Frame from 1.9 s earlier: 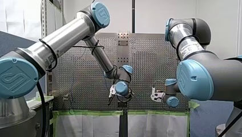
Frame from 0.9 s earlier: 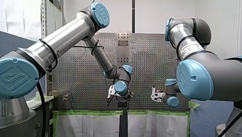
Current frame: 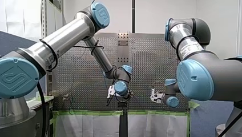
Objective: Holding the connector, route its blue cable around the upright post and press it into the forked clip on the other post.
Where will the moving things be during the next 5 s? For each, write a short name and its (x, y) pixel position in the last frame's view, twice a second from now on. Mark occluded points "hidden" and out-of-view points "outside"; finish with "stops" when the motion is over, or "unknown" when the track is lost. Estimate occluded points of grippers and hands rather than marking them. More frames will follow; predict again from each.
robot's left gripper: (127, 96) (127, 96) (125, 98) (125, 97) (124, 97) (125, 96) (124, 96) (124, 100) (125, 101) (125, 98) (124, 98)
robot's right gripper: (159, 95) (159, 98) (158, 101) (157, 99) (157, 94) stops

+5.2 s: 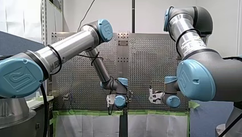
robot's left gripper: (124, 97) (124, 98) (126, 97) (127, 94) (128, 94) (127, 95) (127, 95) (127, 95) (127, 94) (127, 92) (125, 92)

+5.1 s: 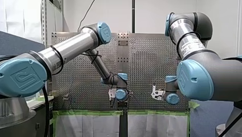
robot's left gripper: (125, 92) (126, 92) (126, 92) (125, 94) (128, 96) (127, 96) (126, 94) (128, 95) stops

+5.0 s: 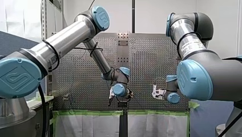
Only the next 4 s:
robot's left gripper: (129, 95) (130, 93) (132, 87) (128, 85) (123, 81) (115, 75) (111, 70) (107, 68) (101, 76)

